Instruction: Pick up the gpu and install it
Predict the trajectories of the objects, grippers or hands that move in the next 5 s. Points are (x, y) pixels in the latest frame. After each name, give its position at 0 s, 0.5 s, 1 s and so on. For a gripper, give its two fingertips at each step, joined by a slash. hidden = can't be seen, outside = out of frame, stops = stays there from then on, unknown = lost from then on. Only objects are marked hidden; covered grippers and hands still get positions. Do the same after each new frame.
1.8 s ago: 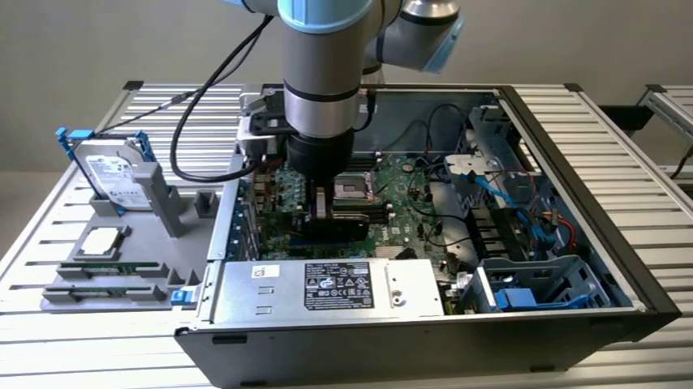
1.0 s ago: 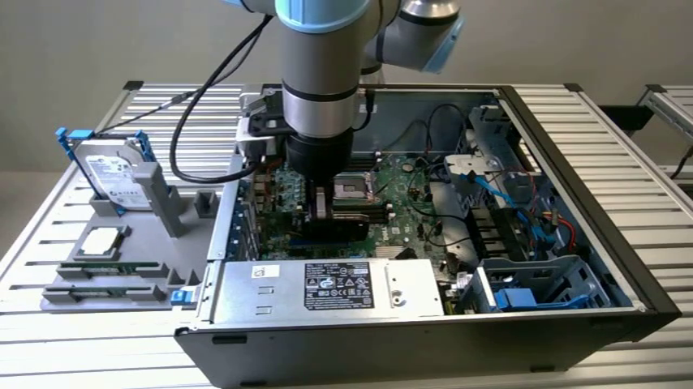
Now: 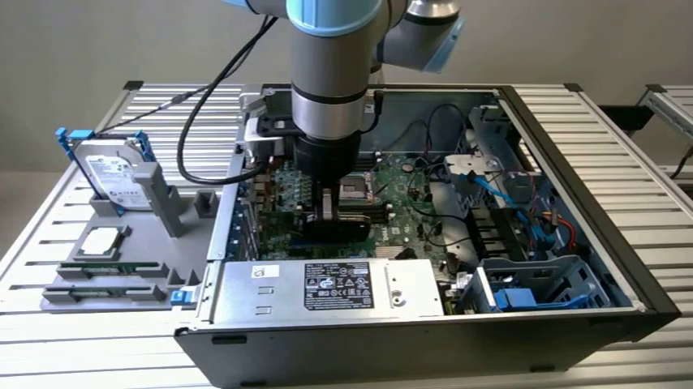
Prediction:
gripper: (322, 222)/(323, 232) (323, 222)/(324, 232) (322, 216)/(324, 237) (322, 210)/(324, 241) (322, 209)/(324, 241) stops

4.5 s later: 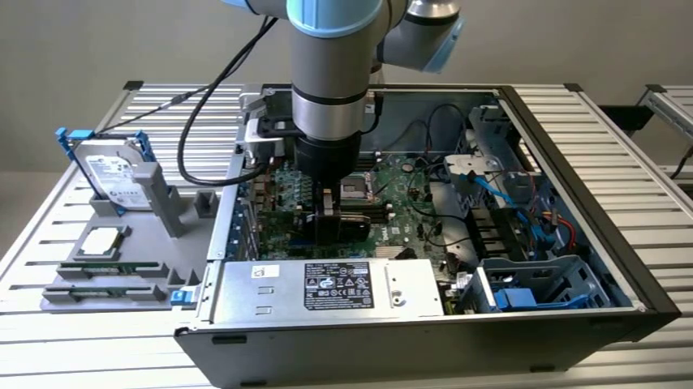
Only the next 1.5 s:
gripper: (322, 209)/(324, 241) (322, 204)/(324, 237) (322, 197)/(324, 229) (321, 189)/(324, 221)

